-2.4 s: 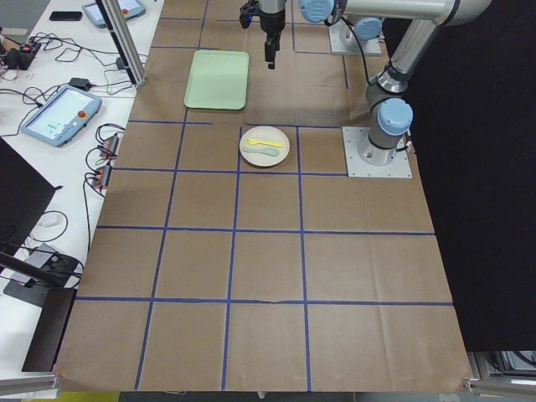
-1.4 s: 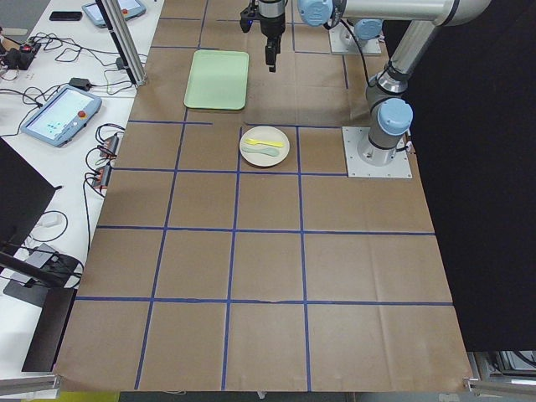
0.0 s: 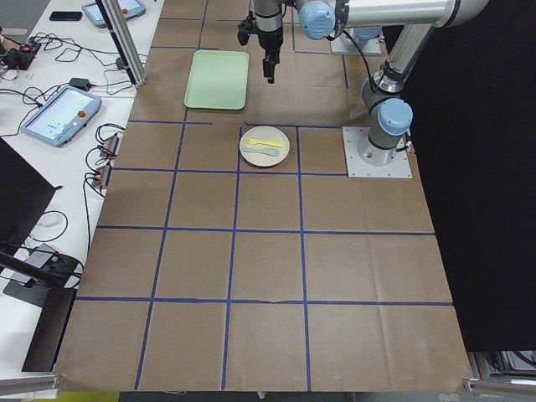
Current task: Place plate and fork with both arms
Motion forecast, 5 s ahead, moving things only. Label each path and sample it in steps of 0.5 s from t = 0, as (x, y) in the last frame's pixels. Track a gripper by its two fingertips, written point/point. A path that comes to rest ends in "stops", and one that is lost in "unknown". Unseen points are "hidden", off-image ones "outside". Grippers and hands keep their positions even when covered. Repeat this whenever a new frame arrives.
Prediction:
white round plate: (265, 147) (265, 147) (265, 147) (265, 147) (265, 147) (265, 147) (265, 147) (264, 146) (264, 146) (263, 146) (257, 133)
yellow fork: (264, 143) (264, 143) (264, 143) (264, 143) (264, 143) (264, 143) (264, 143) (264, 143) (263, 143) (263, 142) (258, 130)
pale green spoon: (261, 152) (261, 152) (261, 152) (261, 152) (261, 152) (261, 152) (261, 152) (261, 151) (261, 151) (261, 151) (255, 138)
robot's left gripper: (272, 83)/(276, 66) (276, 101)/(278, 82) (270, 144)/(275, 123) (257, 166)/(264, 146) (255, 173)/(261, 153) (259, 173)/(264, 156) (261, 172)/(264, 158) (261, 171)/(263, 160) (262, 170)/(263, 161) (262, 167)/(262, 163) (259, 162)/(259, 161)

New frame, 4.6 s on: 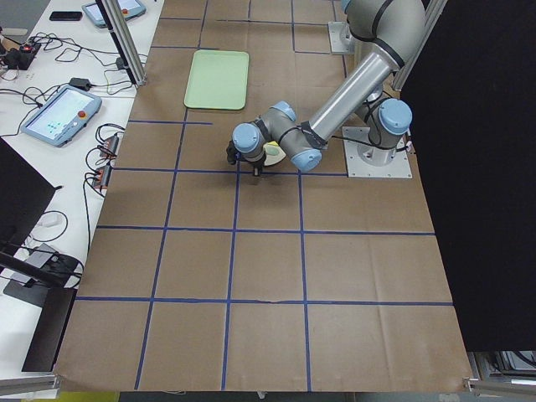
white round plate: (263, 146) (256, 130) (248, 114) hidden hidden hidden (214, 78) stops
yellow fork: (263, 142) (256, 127) (249, 111) hidden hidden hidden hidden hidden hidden hidden hidden
pale green spoon: (260, 151) (253, 135) (246, 119) hidden hidden hidden hidden hidden hidden hidden hidden
robot's left gripper: (262, 166)/(262, 164) (257, 159)/(257, 158) (247, 135)/(247, 134) (229, 106)/(229, 105) (216, 96)/(216, 96) (214, 97)/(214, 96) (212, 95)/(213, 94) (212, 94)/(212, 93) (211, 94)/(211, 93) (210, 95)/(211, 92) (210, 89)/(213, 73)

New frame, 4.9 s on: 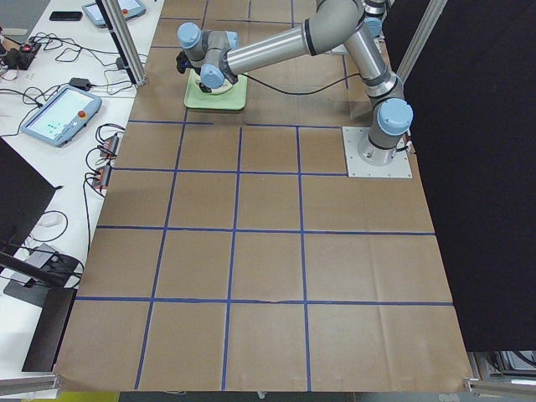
robot's left gripper: (210, 93)/(212, 80) (228, 74)/(231, 56) (268, 69)/(270, 52) (279, 70)/(281, 53) (270, 73)/(272, 58) (269, 73)/(271, 58) (269, 74)/(270, 58) (266, 72)/(268, 56) stops
robot's right gripper: outside outside outside outside (237, 5)/outside (223, 30)/(223, 18) (217, 49)/(219, 37) (216, 61)/(218, 52) (215, 67)/(217, 60) (216, 72)/(217, 66) (218, 76)/(219, 70)

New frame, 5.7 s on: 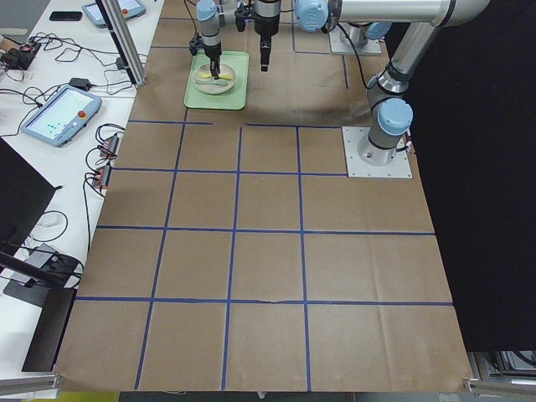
yellow fork: (215, 76) (215, 76) (215, 76) (215, 76) (215, 73) (216, 62) (217, 57) stops
robot's right gripper: (216, 81)/(217, 74) (216, 81)/(217, 75) (215, 80)/(216, 75) (215, 78)/(215, 76) (214, 77)/(215, 75) (215, 66)/(216, 63) (220, 53)/(220, 51) (222, 52)/(222, 49) (220, 61)/(221, 58) (219, 61)/(220, 57) (217, 54)/(219, 42)

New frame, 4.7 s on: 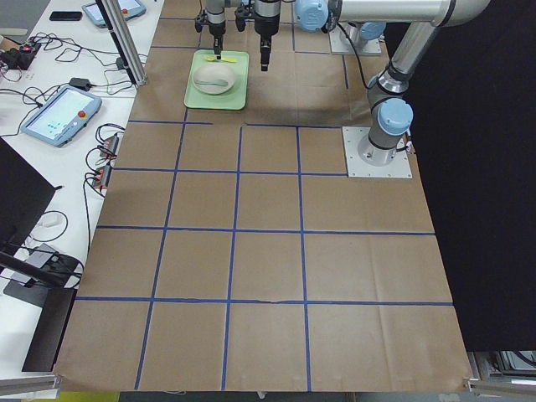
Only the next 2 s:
robot's right gripper: (218, 59)/(219, 52) (220, 42)/(221, 30) (237, 10)/outside outside outside

